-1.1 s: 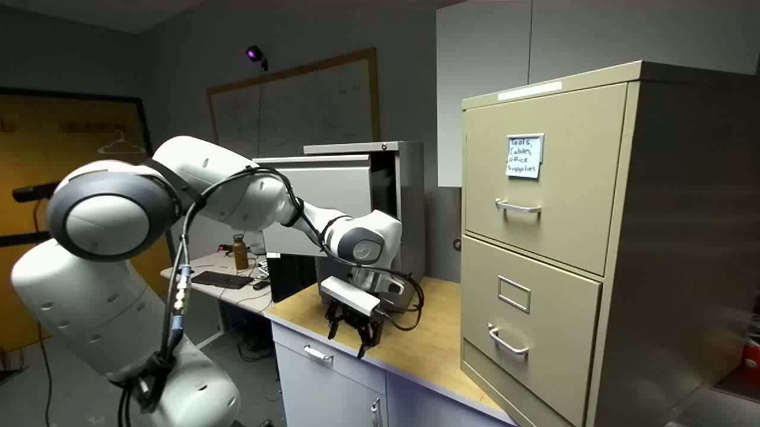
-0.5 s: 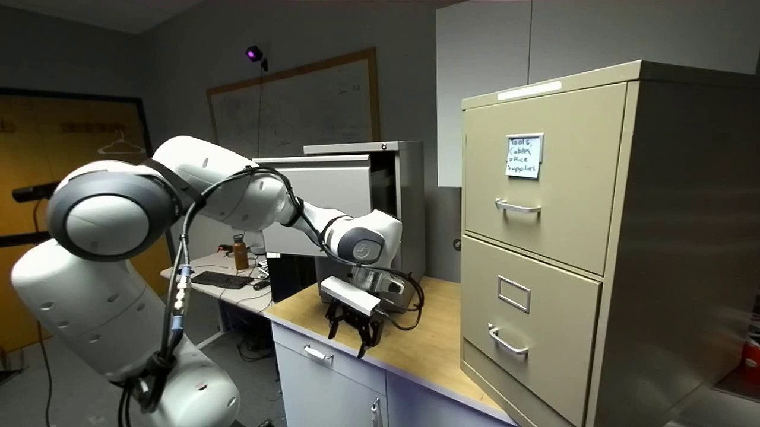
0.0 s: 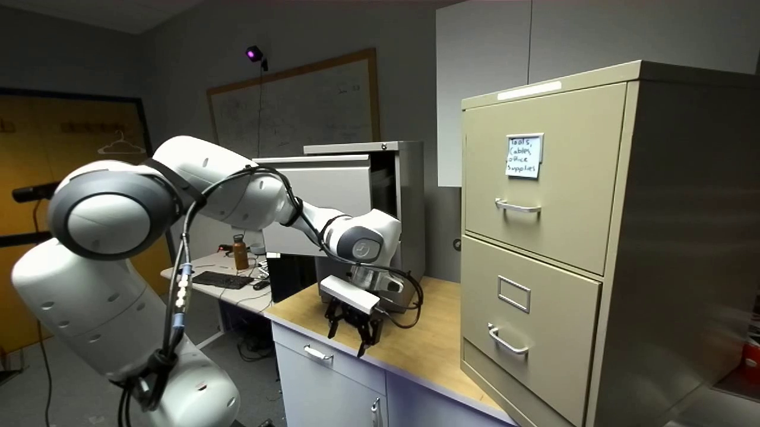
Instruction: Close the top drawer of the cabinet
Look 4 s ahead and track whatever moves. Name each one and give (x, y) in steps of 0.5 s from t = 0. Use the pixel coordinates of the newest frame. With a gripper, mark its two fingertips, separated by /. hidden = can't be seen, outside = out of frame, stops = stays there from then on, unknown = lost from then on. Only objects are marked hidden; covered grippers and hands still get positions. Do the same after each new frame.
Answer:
gray metal cabinet drawer: (323, 205) (323, 205) (323, 205) (323, 205) (323, 205) (326, 204) (334, 200) (344, 196) (353, 192)
gripper: (359, 356)/(332, 339) (358, 324)/(330, 312) (345, 272)/(324, 269) (325, 235)/(321, 234) (312, 223)/(310, 223) (315, 216)/(313, 216) (325, 211)/(323, 211) (336, 207)/(335, 206) (341, 207)/(340, 206)

